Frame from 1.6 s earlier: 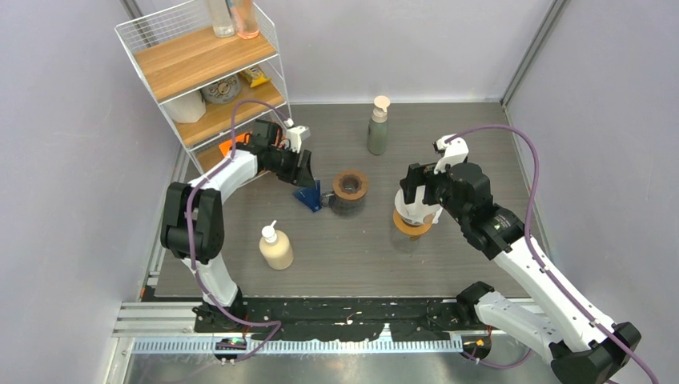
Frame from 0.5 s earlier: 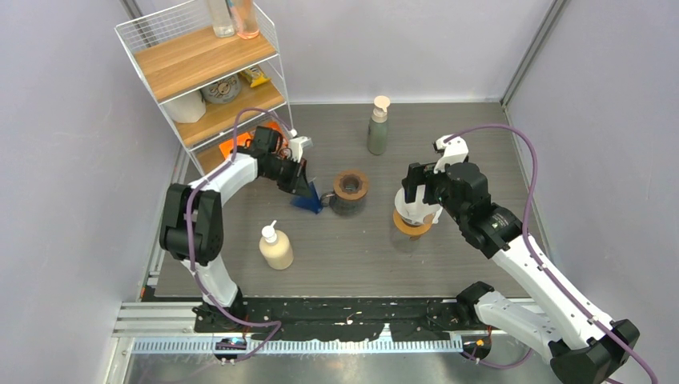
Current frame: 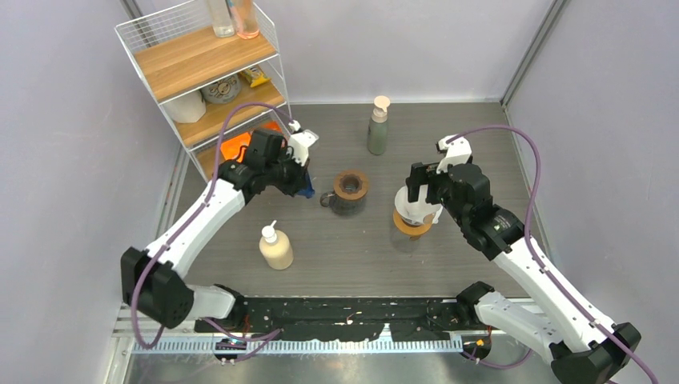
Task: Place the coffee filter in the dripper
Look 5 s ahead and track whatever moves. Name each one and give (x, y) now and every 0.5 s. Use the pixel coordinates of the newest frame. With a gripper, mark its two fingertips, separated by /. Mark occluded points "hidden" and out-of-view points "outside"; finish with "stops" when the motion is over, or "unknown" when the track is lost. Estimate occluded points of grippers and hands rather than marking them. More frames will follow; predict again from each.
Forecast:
blue cone dripper: (303, 187) (329, 181) (349, 176) stops
robot's left gripper: (305, 184)/(305, 185) (336, 166)/(337, 166) (351, 177)/(351, 177) (352, 181)/(352, 182) (351, 178)/(355, 188) (344, 164)/(360, 193) (309, 147)/(339, 156) (321, 166)/(344, 165) (326, 168)/(343, 167) (331, 169)/(341, 169) (334, 179)/(338, 179)
robot's right gripper: (408, 179)/(441, 174) (414, 178)/(447, 174) (415, 178)/(449, 174) (415, 178)/(449, 175) (415, 178)/(449, 175) (413, 179)/(447, 175) (395, 163)/(427, 159) (355, 164)/(383, 162) (348, 173)/(368, 173) (351, 173)/(360, 174) (353, 182)/(356, 182)

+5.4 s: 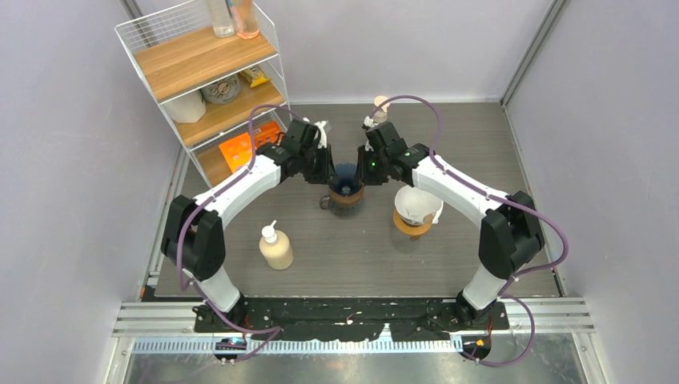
robot's left gripper: (335, 182)/(337, 181) (332, 182)/(335, 182) (333, 184)/(335, 183) (333, 184)/(335, 183) (331, 183)/(335, 182) (329, 177)/(335, 177) (328, 173)/(339, 172) (309, 156)/(339, 156) (260, 183)/(292, 183) (249, 199)/(279, 198) (248, 198)/(278, 198)
robot's right gripper: (354, 184)/(357, 184) (353, 184)/(355, 184) (353, 185)/(355, 184) (352, 184)/(355, 184) (352, 182)/(355, 181) (353, 178)/(356, 177) (351, 179)/(358, 179) (344, 162)/(373, 159) (434, 147)/(467, 156) (444, 188)/(472, 201) (433, 200)/(456, 209)

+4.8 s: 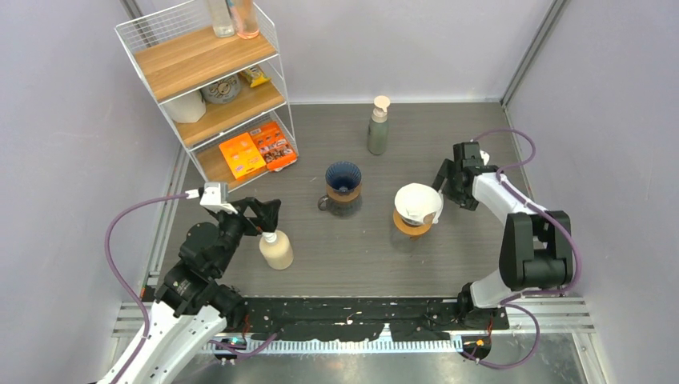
white paper coffee filter: (420, 206) (420, 206) (419, 204) (424, 189) (429, 170) (405, 163) (357, 181) (350, 181) (345, 181) (342, 186) (340, 192)
robot's left gripper: (248, 199)/(278, 198) (247, 198)/(277, 197) (245, 198)/(275, 196) (243, 199)/(274, 196) (252, 199)/(282, 199) (289, 187)/(313, 197) (328, 178)/(347, 190) (338, 176)/(351, 186) (344, 182)/(344, 182) (336, 199)/(337, 200) (334, 200)/(335, 200)
robot's right gripper: (436, 194)/(461, 205) (430, 203)/(448, 211) (432, 203)/(442, 207) (435, 203)/(439, 204) (443, 173)/(446, 174) (415, 156)/(418, 156) (365, 171)/(367, 170) (358, 171)/(360, 170) (359, 182)/(374, 174) (373, 187)/(399, 175) (358, 200)/(379, 184)

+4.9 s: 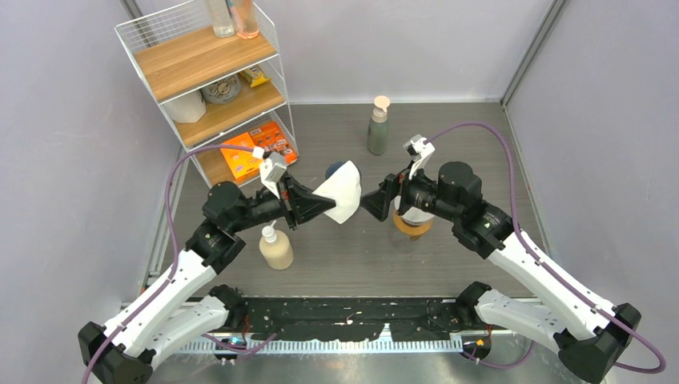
white paper coffee filter: (341, 192) (340, 192) (345, 203) (343, 209) (344, 209) (348, 207) (352, 189) (356, 182) (361, 180) (360, 181) (357, 184)
robot's left gripper: (334, 200)/(335, 201) (333, 198)/(333, 198) (339, 207)/(339, 207) (340, 208)/(340, 209) (341, 208)/(341, 208) (344, 208)/(344, 209) (333, 187)/(346, 209) (328, 180)/(351, 198) (335, 180)/(364, 196) (321, 170)/(354, 181) (320, 167)/(354, 177)
robot's right gripper: (358, 200)/(379, 184) (355, 204)/(373, 187) (349, 203)/(364, 183) (347, 209)/(354, 187) (350, 209)/(353, 195) (348, 207)/(348, 206) (353, 192)/(353, 191) (359, 179)/(360, 179) stops

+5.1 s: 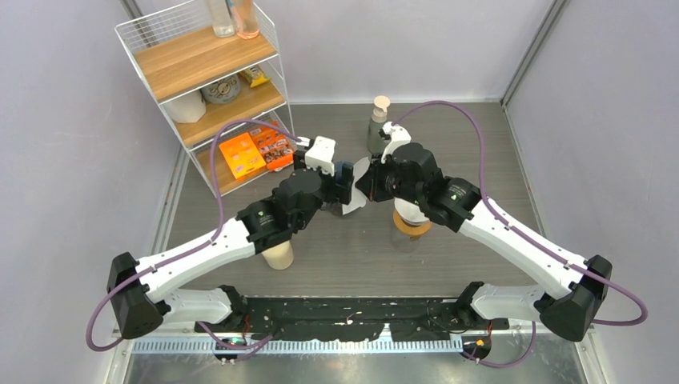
white paper coffee filter: (355, 186) (350, 188) (351, 188) (350, 189) (341, 191) (339, 183) (338, 173) (343, 170) (348, 168) stops
robot's left gripper: (323, 166)/(353, 175) (340, 172)/(341, 172) (335, 170)/(335, 171) (332, 172)/(333, 172) (334, 174)/(335, 174) (330, 165)/(331, 165) (330, 161)/(331, 161) (335, 160)/(336, 160) (337, 166)/(338, 166) (339, 171)/(339, 171) (339, 171)/(342, 172)
robot's right gripper: (357, 184)/(358, 184) (356, 186)/(357, 186) (363, 186)/(363, 185) (363, 187)/(364, 186) (344, 184)/(357, 176) (376, 183)/(405, 170) (435, 180)/(470, 185) (453, 180)/(489, 190) (455, 180)/(490, 191) (446, 186)/(480, 195) (444, 186)/(478, 195)

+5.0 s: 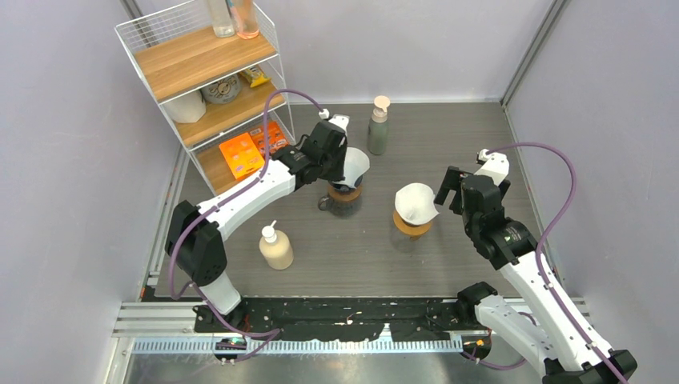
robot's left gripper: (338, 171)/(342, 172) (332, 171)/(344, 173) (324, 162)/(344, 166) (329, 152)/(341, 154) (344, 167)/(348, 168) (345, 173)/(350, 174) (347, 180)/(351, 181) (347, 182)/(352, 183) (348, 185)/(352, 186) (349, 191)/(353, 192) (348, 192)/(352, 193)

